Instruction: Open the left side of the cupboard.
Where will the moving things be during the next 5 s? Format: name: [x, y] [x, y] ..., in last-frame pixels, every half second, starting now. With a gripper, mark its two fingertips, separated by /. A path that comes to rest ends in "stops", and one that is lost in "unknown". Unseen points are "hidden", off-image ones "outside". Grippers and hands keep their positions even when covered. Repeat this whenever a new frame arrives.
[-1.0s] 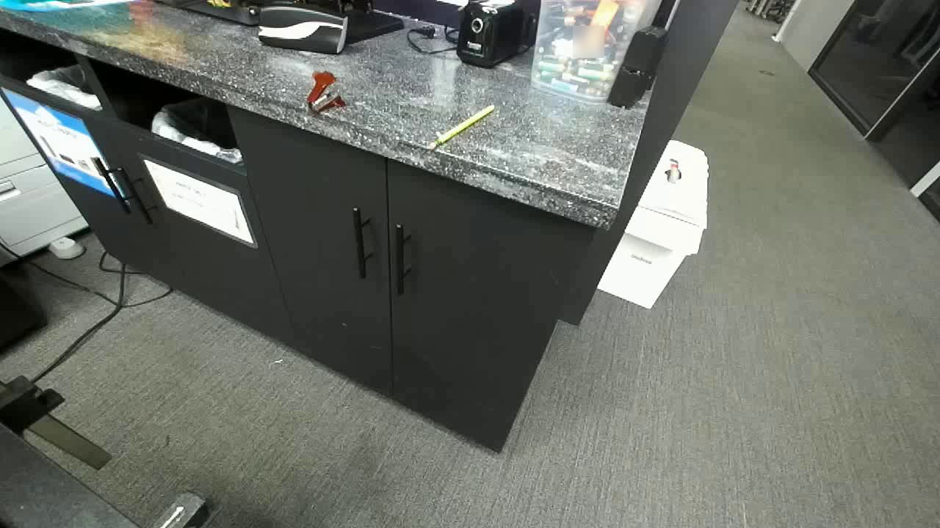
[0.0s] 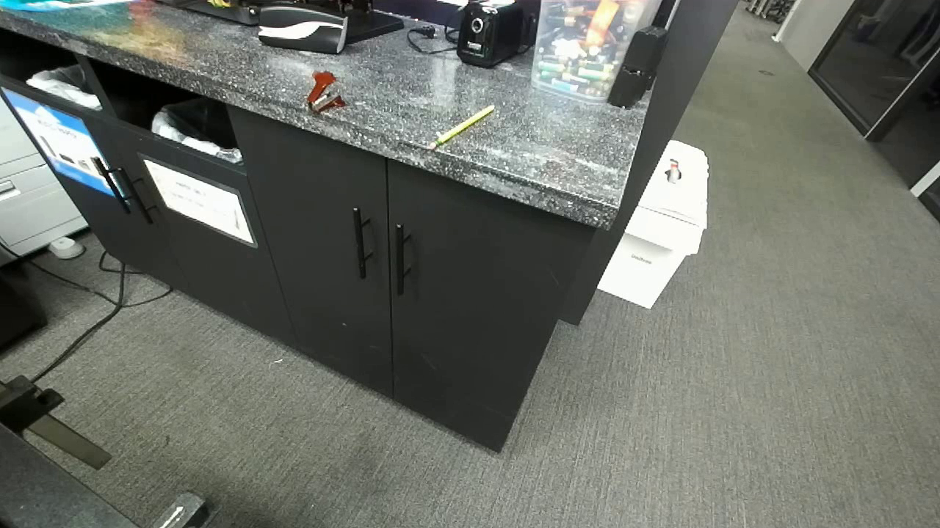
black cupboard door with bar handle: [326, 249] [326, 249] [326, 249] [326, 249] [326, 249] [326, 249] [325, 251] [321, 254] [303, 262] [277, 271] [258, 273]
gripper: outside [201, 99]/[174, 76] [313, 207]/[286, 183] [346, 251]/[323, 226] [365, 249]/[342, 225] [367, 246]/[357, 236] [367, 249]/[364, 244] [357, 255]/[353, 251] [313, 275]/[312, 270] [248, 289]/[247, 283] [183, 297]/[180, 284]

